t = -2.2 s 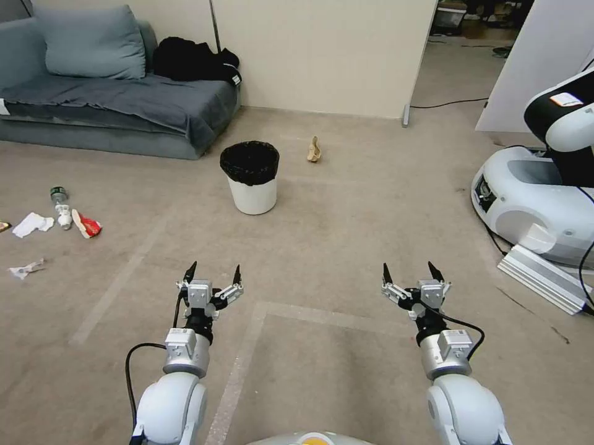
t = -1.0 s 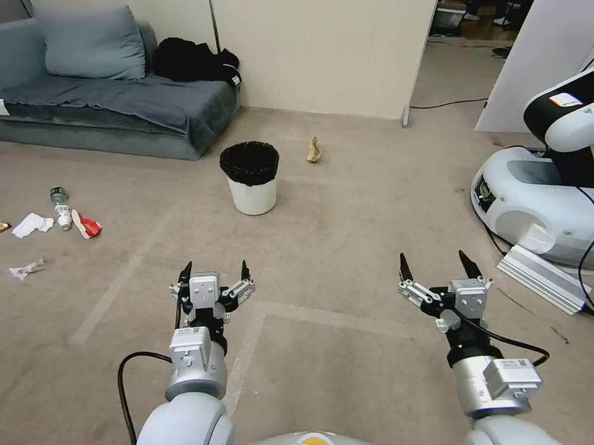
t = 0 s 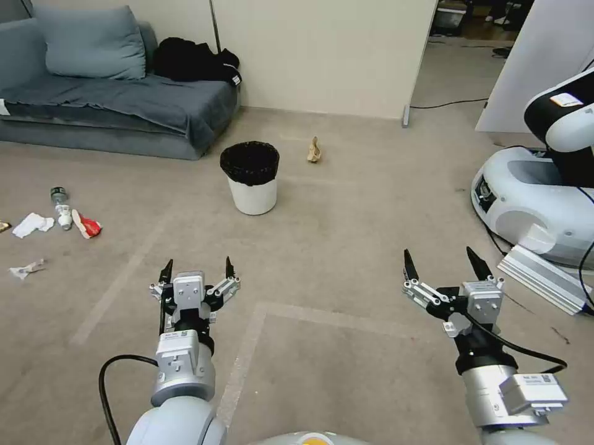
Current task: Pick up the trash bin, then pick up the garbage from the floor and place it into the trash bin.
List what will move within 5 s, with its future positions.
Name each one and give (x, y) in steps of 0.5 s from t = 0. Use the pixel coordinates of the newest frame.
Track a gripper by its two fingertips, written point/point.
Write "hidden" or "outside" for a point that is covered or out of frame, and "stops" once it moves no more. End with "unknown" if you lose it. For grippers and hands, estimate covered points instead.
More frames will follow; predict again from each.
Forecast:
white trash bin with black liner: (251, 177) (246, 193) (241, 210) (234, 241) (226, 272) (219, 303) (216, 316) stops
brown paper bag: (315, 151) (315, 162) (315, 172) (316, 191) (317, 210) (319, 228) (320, 235) stops
crushed red paper cup: (86, 224) (69, 246) (51, 267) hidden hidden hidden hidden hidden hidden hidden hidden
robot's left gripper: (171, 263)/(226, 258) (170, 264)/(225, 259) (170, 263)/(226, 258) (168, 260)/(224, 256) (167, 261)/(223, 257) (167, 262)/(223, 258) (167, 263)/(223, 258) (164, 276)/(218, 270) (162, 301)/(209, 287) (151, 311)/(197, 294) (143, 318)/(188, 299)

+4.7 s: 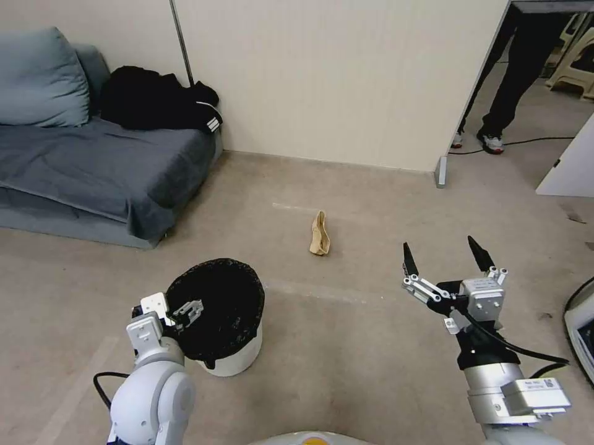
white trash bin with black liner: (216, 316) (216, 316) (217, 316) (219, 316) (221, 310) (224, 299) (225, 292) stops
brown paper bag: (320, 235) (320, 235) (321, 235) (321, 235) (321, 235) (320, 235) (320, 235) (320, 235) (320, 243) (321, 259) (323, 284)
robot's left gripper: (145, 313)/(191, 295) (145, 321)/(188, 302) (149, 329)/(181, 314) (169, 327)/(179, 322) (179, 327)/(183, 325) (173, 307)/(174, 306) (170, 281)/(171, 280) (164, 279)/(166, 279) stops

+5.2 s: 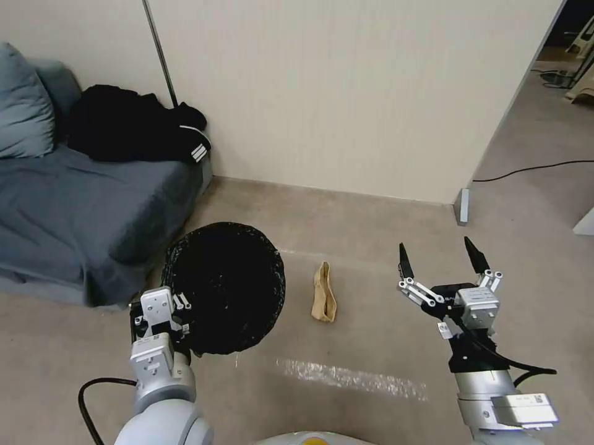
white trash bin with black liner: (224, 288) (226, 288) (227, 287) (229, 286) (233, 288) (228, 291) (228, 297) (231, 299) (235, 298) (239, 295) (248, 295)
brown paper bag: (324, 294) (324, 297) (324, 300) (324, 303) (324, 303) (324, 303) (324, 303) (322, 301) (325, 295) (333, 280) (350, 208)
robot's left gripper: (166, 279)/(167, 279) (164, 279)/(166, 278) (170, 270)/(171, 270) (174, 273)/(175, 273) (178, 276)/(179, 275) (174, 279)/(175, 279) (173, 286)/(174, 285) (176, 286)/(177, 285) (182, 284)/(183, 284) (185, 281)/(186, 280) (197, 280)/(198, 279)
robot's right gripper: (465, 240)/(402, 247) (461, 239)/(398, 246) (426, 233)/(375, 244) (363, 270)/(323, 281) (340, 292)/(306, 301) (335, 285)/(306, 294) (334, 296)/(308, 305) (332, 302)/(319, 307) (328, 302)/(328, 302) (340, 284)/(340, 284) (358, 214)/(357, 214)

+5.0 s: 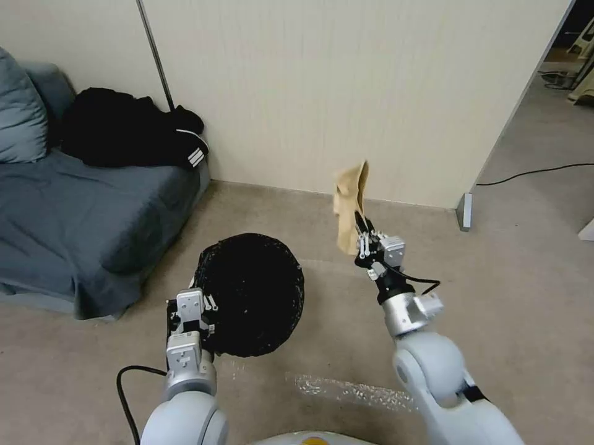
white trash bin with black liner: (248, 295) (258, 299) (258, 298) (259, 295) (261, 296) (260, 298) (255, 296) stops
brown paper bag: (350, 208) (276, 244) (258, 266) (255, 284) (260, 303) (257, 306) stops
robot's left gripper: (197, 280)/(198, 279) (206, 282)/(207, 282) (205, 281)/(206, 281) (206, 279)/(207, 279) (209, 278)/(210, 277) (207, 281)/(208, 281) (202, 280)/(203, 280) stops
robot's right gripper: (358, 214)/(357, 214) (290, 250)/(290, 250) (268, 272)/(268, 272) (267, 280)/(256, 287) (280, 278)/(246, 303) (321, 232)/(272, 262) (398, 231)/(343, 246) (403, 241)/(350, 251) (394, 243)/(342, 253) (390, 244)/(338, 255) (389, 245)/(337, 255)

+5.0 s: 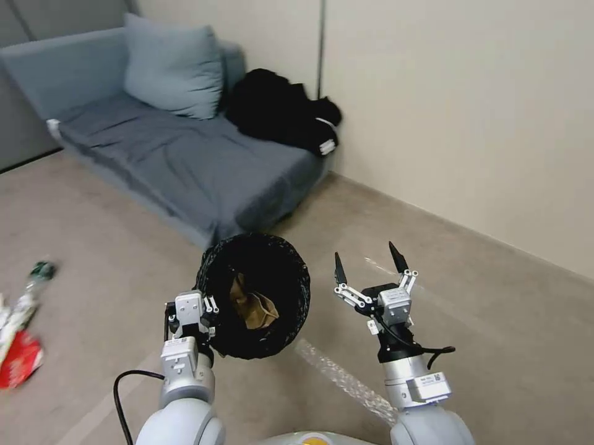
crushed red paper cup: (17, 359) (93, 302) (156, 278) (218, 254) (281, 230) (298, 232) (298, 233) (301, 239) (301, 272) (300, 309) (300, 344)
robot's right gripper: (389, 245)/(337, 255) (386, 244)/(334, 255) (382, 245)/(331, 256) (383, 244)/(331, 255) (382, 244)/(330, 256) (382, 245)/(330, 256) (381, 244)/(329, 256) (381, 246)/(329, 258) (381, 246)/(329, 258) (380, 247)/(328, 259) (377, 246)/(324, 260)

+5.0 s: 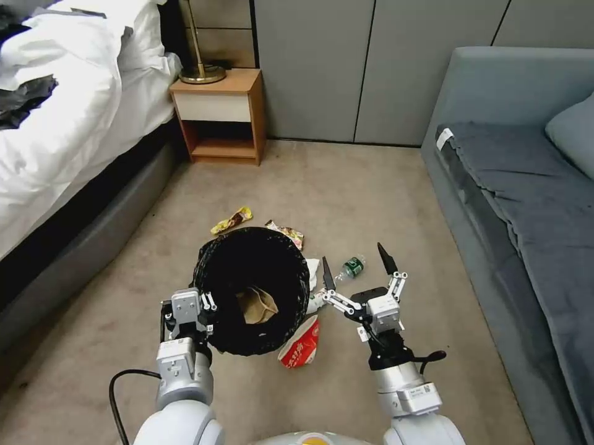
crushed red paper cup: (300, 344) (302, 342) (309, 342) (323, 344) (338, 346) (346, 348) (346, 348) (346, 348) (346, 348) (348, 349) (351, 351)
robot's right gripper: (377, 246)/(324, 260) (377, 245)/(324, 260) (378, 244)/(324, 259) (380, 240)/(327, 255) (393, 250)/(344, 255) (394, 282)/(350, 282) (379, 321)/(340, 321) (371, 340)/(336, 337) (369, 339)/(335, 335) (365, 342)/(338, 338) (358, 339)/(348, 338)

